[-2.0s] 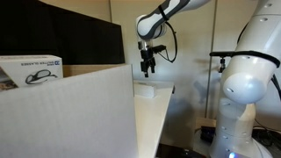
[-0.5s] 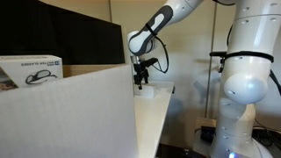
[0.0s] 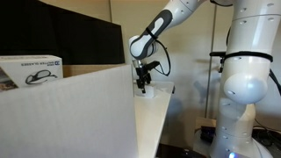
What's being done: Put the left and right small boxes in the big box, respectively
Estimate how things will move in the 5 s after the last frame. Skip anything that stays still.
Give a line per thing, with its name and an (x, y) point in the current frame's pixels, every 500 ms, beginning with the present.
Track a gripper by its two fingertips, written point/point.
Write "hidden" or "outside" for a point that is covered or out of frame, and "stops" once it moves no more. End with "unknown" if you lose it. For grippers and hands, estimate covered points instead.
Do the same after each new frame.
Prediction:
small white box: (144, 90) (143, 90) (141, 86) (135, 76) (129, 70) (123, 63) (122, 53) (131, 37) (140, 20) (148, 5) (154, 0)
gripper: (150, 88)/(144, 93) (151, 92)/(147, 95) (149, 87)/(146, 91) (145, 79)/(141, 82) (139, 73)/(136, 76) (129, 68)/(127, 71) (133, 58)/(133, 59) (144, 43)/(148, 42) (152, 28)/(158, 26) (154, 14)/(163, 10) (158, 6)/(171, 1)

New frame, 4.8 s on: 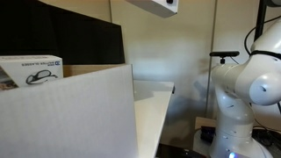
small white box: (151, 0) (156, 0) (125, 1) (75, 10) (36, 28) (21, 52) (8, 69) (3, 76) (4, 81) (2, 81) (5, 85)
big white cardboard box: (66, 116) (66, 116) (66, 116) (66, 116) (65, 116) (64, 116) (59, 114) (49, 111) (45, 110) stops
3D shutter glasses box: (29, 79) (29, 79) (29, 79) (29, 79) (29, 79) hidden hidden hidden hidden hidden (6, 75)
gripper: (157, 8)/(169, 3) (157, 5)/outside (135, 12)/(152, 8) (93, 25)/(111, 24) (51, 45)/(70, 46) (39, 71)/(59, 72) (22, 66)/(34, 69) (12, 65)/(24, 69) (7, 65)/(20, 69) (3, 58)/(16, 62) outside/(12, 48)

